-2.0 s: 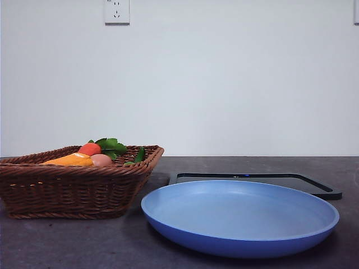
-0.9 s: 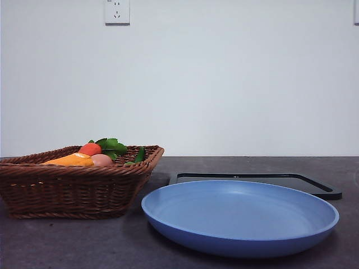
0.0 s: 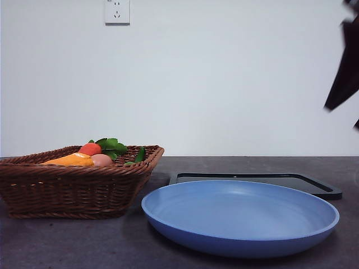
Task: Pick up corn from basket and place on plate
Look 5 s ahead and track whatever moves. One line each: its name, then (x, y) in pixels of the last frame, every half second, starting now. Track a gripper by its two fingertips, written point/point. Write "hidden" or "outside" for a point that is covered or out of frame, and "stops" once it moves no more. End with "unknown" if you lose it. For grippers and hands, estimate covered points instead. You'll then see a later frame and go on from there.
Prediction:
blue plate: (240, 218) (240, 218) (235, 218) (247, 213) (270, 126) (278, 99) (277, 98) (274, 97) (242, 129) (222, 118) (223, 119)
orange-yellow corn cob: (66, 165) (66, 165) (66, 165) (66, 165) (66, 165) (66, 165) (65, 165) (60, 161) (150, 71) (193, 100) (203, 105)
left gripper: outside outside outside outside (15, 94)/(57, 76) (58, 143)/(96, 146) (57, 168)/(90, 174) (61, 163)/(86, 170) (145, 68)/(179, 64) (188, 99)/(223, 96) (188, 103)/(230, 95)
right gripper: (327, 109)/(356, 128) (297, 199)/(325, 210) (300, 213)/(311, 214) (307, 189)/(317, 190) (338, 107)/(348, 112) (346, 82)/(357, 87) (345, 81)/(355, 87) (341, 81)/(351, 87) (302, 124)/(311, 126) (282, 120)/(291, 123) (283, 120)/(292, 123)

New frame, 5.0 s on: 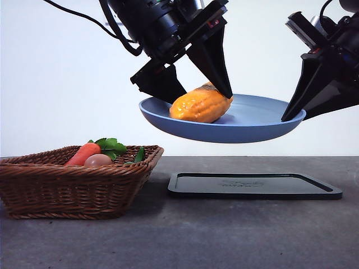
blue plate: (223, 118) (236, 132) (240, 149) (240, 167) (242, 175) stops
orange-yellow corn cob: (201, 104) (237, 125) (247, 145) (245, 162) (247, 170) stops
left gripper: (188, 105)/(230, 98) (185, 51)/(220, 29) (181, 20)/(213, 1) (178, 12)/(210, 0) (178, 12)/(210, 0) (178, 12)/(210, 0) (181, 11)/(213, 0) (186, 5)/(217, 0) outside outside outside
right gripper: (283, 120)/(292, 123) (295, 133)/(303, 136) (292, 149)/(298, 153) (287, 167)/(293, 171) (282, 165)/(299, 177) (296, 79)/(319, 95) (316, 11)/(340, 16) (317, 0)/(342, 1) (317, 0)/(342, 1) outside outside

